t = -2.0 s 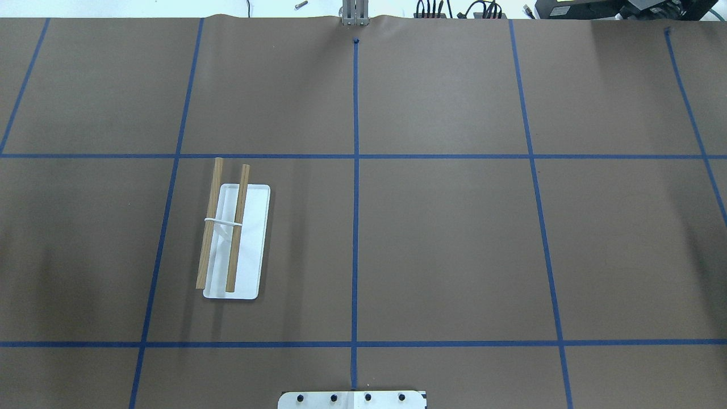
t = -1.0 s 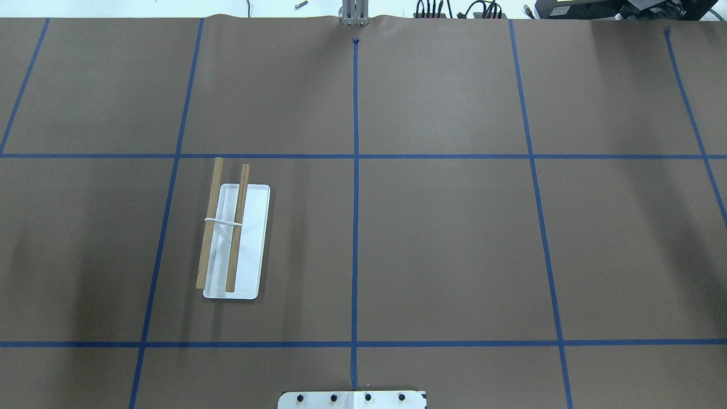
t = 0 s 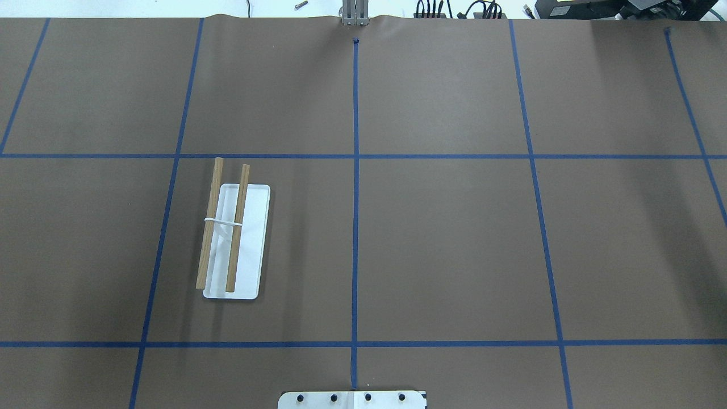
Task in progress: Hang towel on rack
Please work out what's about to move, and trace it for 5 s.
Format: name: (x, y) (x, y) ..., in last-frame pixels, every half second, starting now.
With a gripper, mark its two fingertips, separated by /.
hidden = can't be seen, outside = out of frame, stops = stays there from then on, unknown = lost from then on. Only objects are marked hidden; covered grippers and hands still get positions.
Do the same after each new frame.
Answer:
grey and blue towel: hidden hidden hidden hidden hidden hidden hidden hidden hidden (660, 130) (524, 103)
robot's right gripper: outside outside outside outside outside outside outside outside outside (678, 96)/(680, 97) (542, 69)/(544, 71)

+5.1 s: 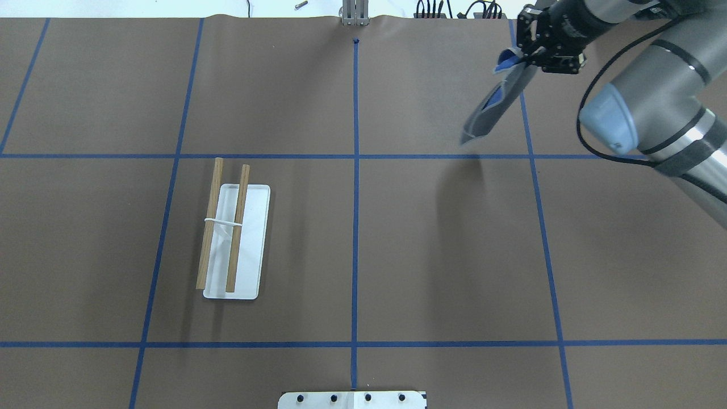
grey and blue towel: (498, 98) (418, 97) (338, 97) (322, 95) (318, 93) (314, 89) (311, 83) (309, 77) (308, 73) (307, 88) (299, 121)
robot's left gripper: outside (87, 84)/(129, 60) (194, 98)/(232, 80) (235, 99)/(267, 87) (254, 107)/(282, 93) (263, 122)/(276, 76) (269, 116)/(265, 61) (276, 118)/(272, 66) (284, 104)/(282, 78) (282, 92)/(282, 91) (270, 100)/(270, 99)
robot's right gripper: (516, 67)/(518, 68) (417, 62)/(418, 64) (350, 58)/(352, 60) (332, 53)/(334, 55) (329, 51)/(331, 53) (327, 48)/(329, 50) (324, 37)/(325, 40) (324, 32)/(325, 35) (322, 30)/(323, 33) (324, 29)/(329, 40) (366, 38)/(394, 91)

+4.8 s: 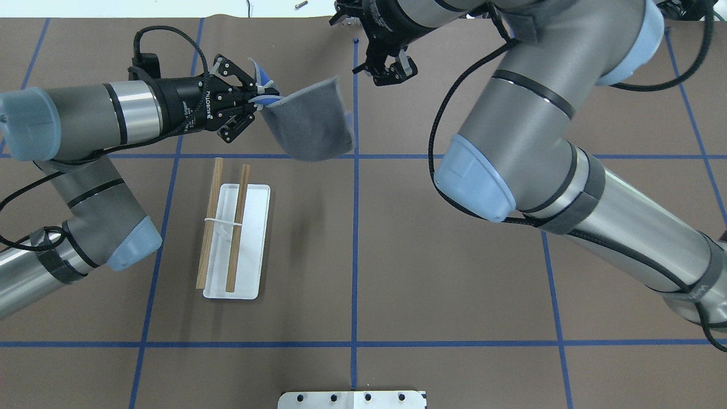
grey and blue towel: (307, 119) (288, 125) (288, 146) (281, 166) (281, 194) (317, 225) (300, 223) (264, 236) (236, 230) (223, 228) (212, 226)
robot's left gripper: (276, 95)/(276, 94) (268, 107)/(268, 106) (269, 131)/(269, 131) (279, 143)/(279, 143) (275, 181)/(275, 181) (317, 207)/(318, 207) (298, 214)/(298, 214) (260, 211)/(260, 212) (217, 200)/(217, 201) (178, 190)/(178, 190) (162, 183)/(162, 183)
robot's right gripper: (341, 28)/(361, 68) (387, 52)/(420, 105) (398, 59)/(432, 109) (402, 61)/(438, 108) (414, 63)/(451, 108) (419, 60)/(455, 105) (424, 60)/(460, 104) (426, 61)/(461, 106) (426, 62)/(461, 106) (443, 58)/(479, 100) (493, 79)/(531, 112)

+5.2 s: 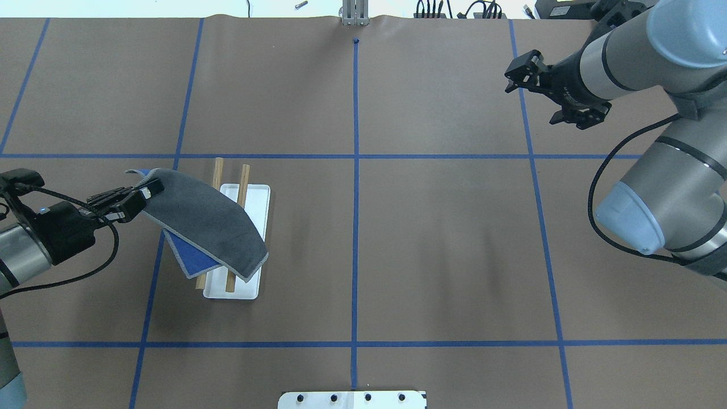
grey and blue towel: (207, 225) (207, 226) (211, 231) (220, 237) stops
robot's left gripper: (161, 183)/(162, 183) (157, 184)/(161, 184) (122, 185)/(145, 185) (88, 177)/(117, 175) (25, 137)/(61, 133) outside outside outside outside outside outside
robot's right gripper: (512, 89)/(552, 118) (542, 107)/(586, 128) (554, 110)/(599, 130) (568, 116)/(613, 135) (599, 126)/(647, 140) (635, 136)/(685, 144) (694, 139)/outside outside outside outside outside

